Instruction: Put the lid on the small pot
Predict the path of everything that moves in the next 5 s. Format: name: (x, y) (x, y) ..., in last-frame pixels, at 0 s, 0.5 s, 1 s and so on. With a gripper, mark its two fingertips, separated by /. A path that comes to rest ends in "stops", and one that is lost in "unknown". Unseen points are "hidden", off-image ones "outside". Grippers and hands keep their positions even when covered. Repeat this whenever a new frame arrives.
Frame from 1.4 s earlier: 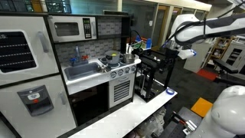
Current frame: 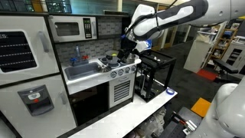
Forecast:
gripper: (125, 58)/(119, 62) (127, 60)/(121, 65) (124, 57)/(118, 61) (116, 56)/(110, 60) (113, 59)/(106, 63) (109, 61)/(102, 66) (105, 61)/(98, 65) (106, 62)/(99, 66) (107, 63)/(100, 67) (107, 65)/(100, 69) (106, 67)/(103, 69)

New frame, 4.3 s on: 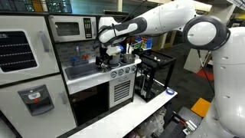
shiny metal pot lid: (103, 69) (103, 69) (104, 65) (104, 61) (105, 57) (117, 52) (132, 49) (136, 48) (133, 48) (131, 52) (130, 54)
gripper: (108, 65)/(100, 69) (106, 67)/(102, 69) (105, 68)/(104, 68) (104, 66)/(104, 66) (106, 56)/(106, 56) (119, 51)/(118, 52) (134, 49)/(134, 49) (138, 49)/(138, 49) (135, 49)/(135, 49) (133, 51)/(132, 52) (132, 53)/(131, 53)

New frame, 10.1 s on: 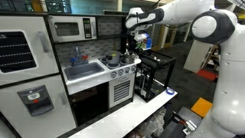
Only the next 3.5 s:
gripper: (131, 55)/(131, 55) (130, 55)/(130, 55) (130, 55)/(129, 55) (131, 54)/(127, 56) (133, 49)/(126, 51) (133, 42)/(127, 44) (131, 39)/(124, 42) (129, 46)/(122, 50)

